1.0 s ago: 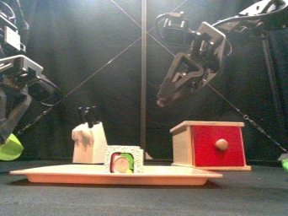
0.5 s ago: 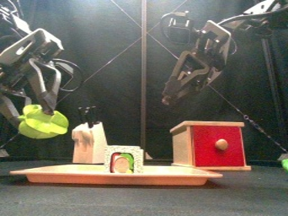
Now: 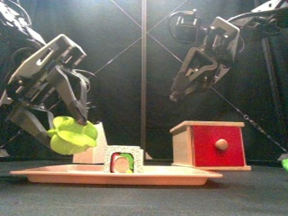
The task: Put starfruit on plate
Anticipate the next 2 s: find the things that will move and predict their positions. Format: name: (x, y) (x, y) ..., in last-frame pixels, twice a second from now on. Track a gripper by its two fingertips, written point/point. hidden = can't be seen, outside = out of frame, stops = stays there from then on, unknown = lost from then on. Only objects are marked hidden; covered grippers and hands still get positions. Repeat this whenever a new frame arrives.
green starfruit: (73, 136) (74, 144) (72, 156) (75, 156) (79, 156)
left gripper: (83, 124)/(54, 147) (86, 133)/(57, 156) (86, 134)/(46, 164) (92, 127)/(52, 160) (98, 121)/(58, 155)

